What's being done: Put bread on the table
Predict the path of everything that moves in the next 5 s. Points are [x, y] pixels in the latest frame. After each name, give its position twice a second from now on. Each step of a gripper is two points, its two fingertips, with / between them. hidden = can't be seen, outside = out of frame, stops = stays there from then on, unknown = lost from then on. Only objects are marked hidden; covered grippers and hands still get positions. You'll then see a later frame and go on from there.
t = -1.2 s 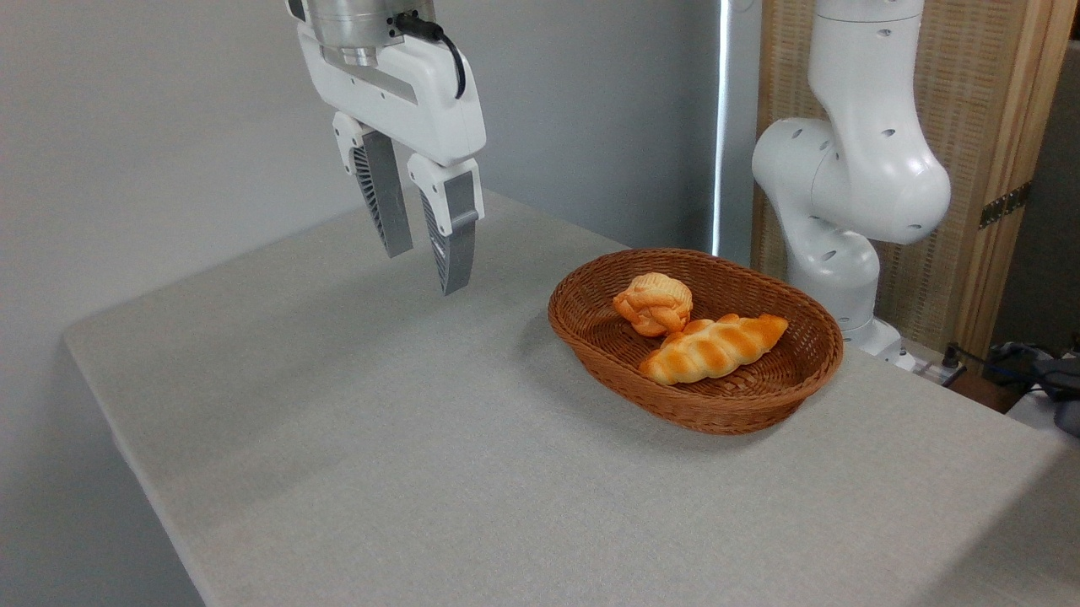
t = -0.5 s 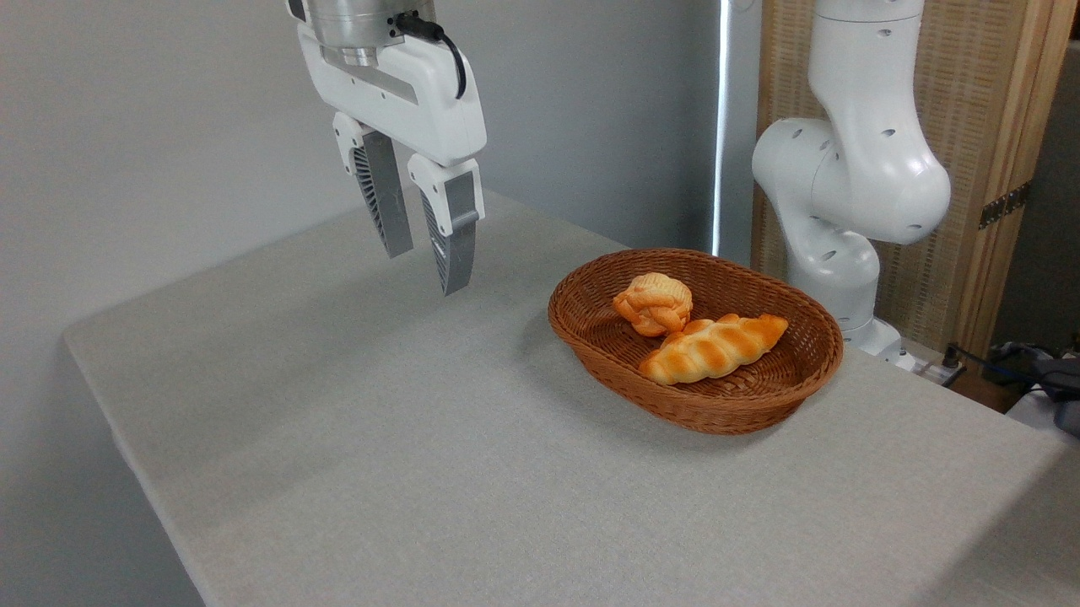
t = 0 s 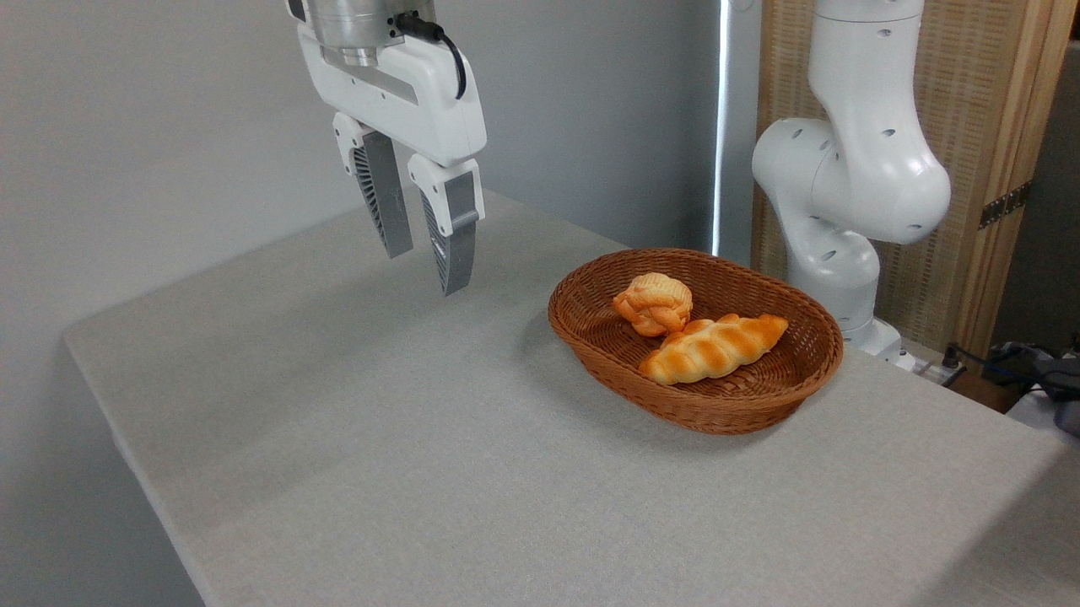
round bread roll: [653, 305] [653, 305] [653, 305] [653, 305] [653, 305] [653, 305] [653, 305] [654, 305] [655, 305] [649, 303] [603, 319]
robot gripper: [456, 290]/[400, 253] [457, 290]/[401, 253] [520, 273]/[472, 235] [599, 251]/[560, 212] [660, 285]/[621, 246] [674, 306]/[636, 269] [677, 320]/[640, 283] [672, 319]/[644, 291] [668, 315]/[646, 293] [662, 312]/[641, 290] [615, 327]/[599, 304]

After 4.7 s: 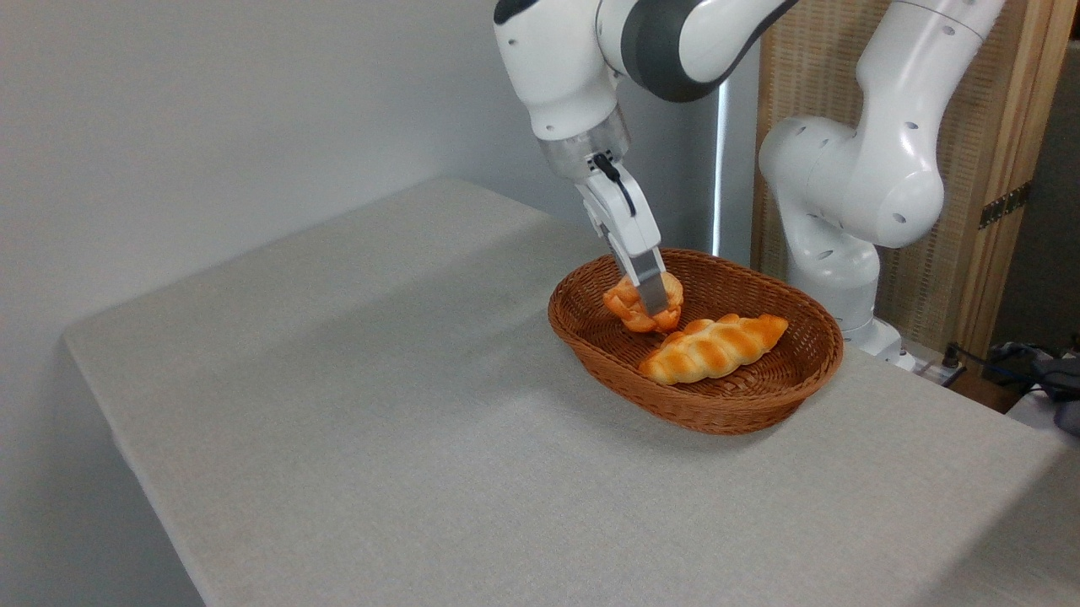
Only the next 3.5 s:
round bread roll: [645, 302] [576, 330] [507, 359] [439, 388] [407, 491] [401, 515] stops
robot gripper: [658, 310]/[638, 288] [587, 339]/[573, 314] [515, 368]/[507, 340] [444, 396]/[442, 366] [439, 400]/[436, 350] [446, 336]/[414, 300] [444, 305]/[385, 271] [440, 290]/[383, 255]

